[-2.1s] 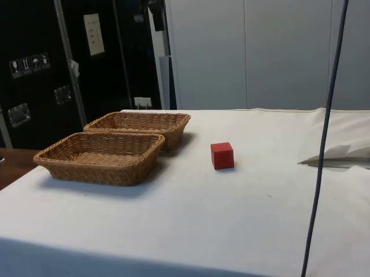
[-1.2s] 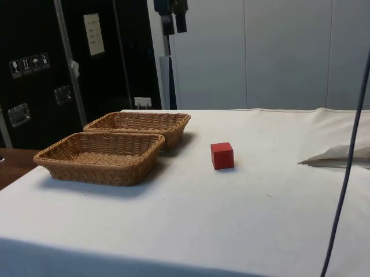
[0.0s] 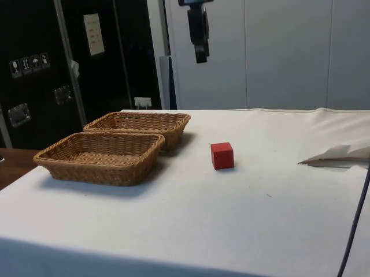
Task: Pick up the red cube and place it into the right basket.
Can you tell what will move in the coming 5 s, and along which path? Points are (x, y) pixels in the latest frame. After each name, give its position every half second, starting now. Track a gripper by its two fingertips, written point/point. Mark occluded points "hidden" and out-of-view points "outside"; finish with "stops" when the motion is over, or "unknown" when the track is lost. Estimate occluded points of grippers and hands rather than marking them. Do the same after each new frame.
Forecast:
red cube: (222, 156) (222, 156) (222, 156) (222, 156) (222, 156) (222, 156) (222, 156) (222, 156) (222, 154) (220, 148) (217, 141)
black two-finger gripper: (201, 61)/(205, 55) (209, 76)/(208, 69) (216, 91)/(214, 83) (219, 110)/(218, 100) (221, 125)/(220, 114) (222, 139)/(220, 127) (223, 151)/(221, 139) (226, 160)/(223, 147) (227, 163)/(225, 151) (225, 157)/(223, 146) (223, 151)/(221, 142)

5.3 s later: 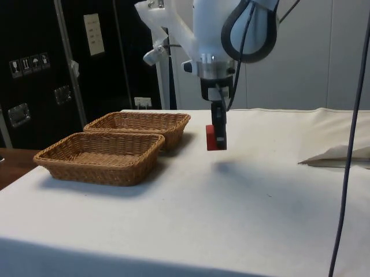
red cube: (216, 137) (208, 123) (198, 104) (188, 95) (177, 94) (170, 96) (163, 99) (155, 106) (149, 116) (145, 123) (145, 126)
black two-finger gripper: (221, 148)/(220, 139) (213, 133)/(212, 125) (202, 114)/(202, 107) (191, 104)/(193, 97) (179, 103)/(182, 96) (171, 105)/(175, 98) (163, 107)/(168, 100) (155, 114)/(161, 107) (149, 124)/(155, 117) (144, 130)/(151, 123) (142, 130)/(153, 119)

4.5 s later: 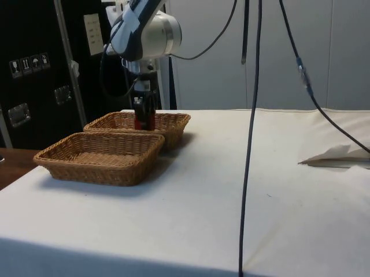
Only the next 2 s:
black two-finger gripper: (144, 130)/(151, 123) (142, 130)/(153, 119) (136, 117)/(149, 106) (134, 113)/(148, 103) (131, 109)/(146, 99)

